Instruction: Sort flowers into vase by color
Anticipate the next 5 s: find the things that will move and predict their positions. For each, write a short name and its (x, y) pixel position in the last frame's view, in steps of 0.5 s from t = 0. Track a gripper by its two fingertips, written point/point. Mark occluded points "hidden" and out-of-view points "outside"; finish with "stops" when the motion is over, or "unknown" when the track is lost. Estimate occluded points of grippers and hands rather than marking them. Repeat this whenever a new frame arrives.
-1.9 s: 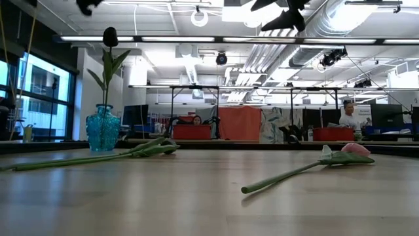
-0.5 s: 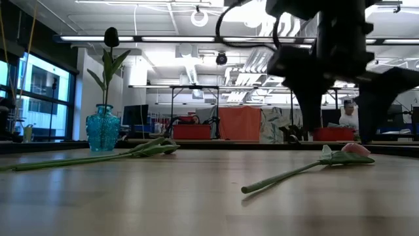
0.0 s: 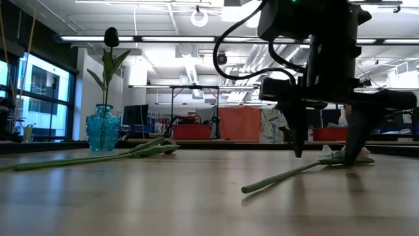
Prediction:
pink tulip: (317, 164) (347, 163) hidden hidden hidden hidden hidden hidden hidden hidden hidden
robot's right gripper: (302, 158)/(349, 164) (328, 159)/(329, 159) (295, 33)/(296, 33) outside outside outside outside outside outside outside outside

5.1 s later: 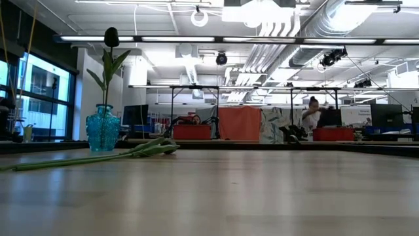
dark purple tulip: (106, 158) (106, 158) (106, 158) (106, 158) (106, 158) (106, 158) (106, 158) (117, 156) (195, 20) (153, 11) (125, 10)
robot's left gripper: outside outside (204, 9)/outside (120, 111)/(128, 102) (128, 146)/(143, 146) (131, 150)/(143, 150) (132, 156)/(142, 157) (154, 154)/(155, 153) outside outside outside

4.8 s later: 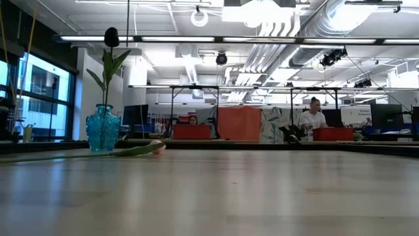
dark purple tulip: (128, 5) (122, 18) (117, 33) (112, 55) (109, 70) (109, 76) (107, 87) stops
robot's left gripper: outside outside (112, 31)/(112, 31) (109, 37)/(109, 37) (115, 52)/(115, 52) (113, 54)/(114, 54) (103, 60)/(111, 58) (94, 17)/(101, 9) outside outside outside
robot's right gripper: outside outside outside outside outside/(266, 13) outside/(263, 10) outside/(262, 8) outside outside outside outside

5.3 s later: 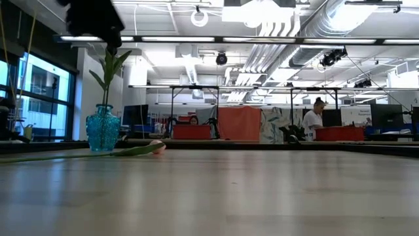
pink tulip: (92, 155) (92, 155) (92, 155) (113, 119) (165, 28) (182, 4) (186, 2) (187, 3) hidden hidden hidden
robot's left gripper: (123, 45)/(126, 31) (112, 118)/(119, 114) (115, 140)/(124, 138) (117, 157)/(119, 157) (193, 31)/(193, 31) outside outside outside outside outside (179, 7)/outside

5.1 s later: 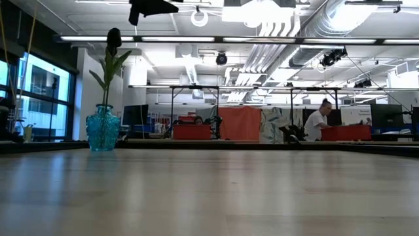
robot's left gripper: (179, 9)/(183, 1) (179, 12)/(183, 4) (178, 14)/(183, 5) (176, 16)/(181, 8) stops

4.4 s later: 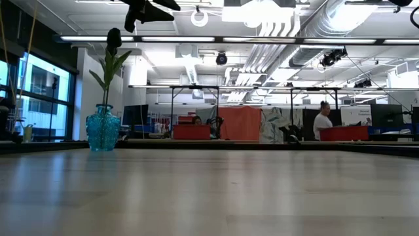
robot's left gripper: (174, 18)/(180, 10) (174, 18)/(180, 10) (174, 18)/(180, 10) outside outside outside outside (152, 16)/(152, 16) (131, 39)/(131, 39) (131, 42)/(131, 42) (126, 56)/(126, 56)
robot's right gripper: outside outside outside outside outside outside outside outside outside outside (320, 2)/(320, 2)

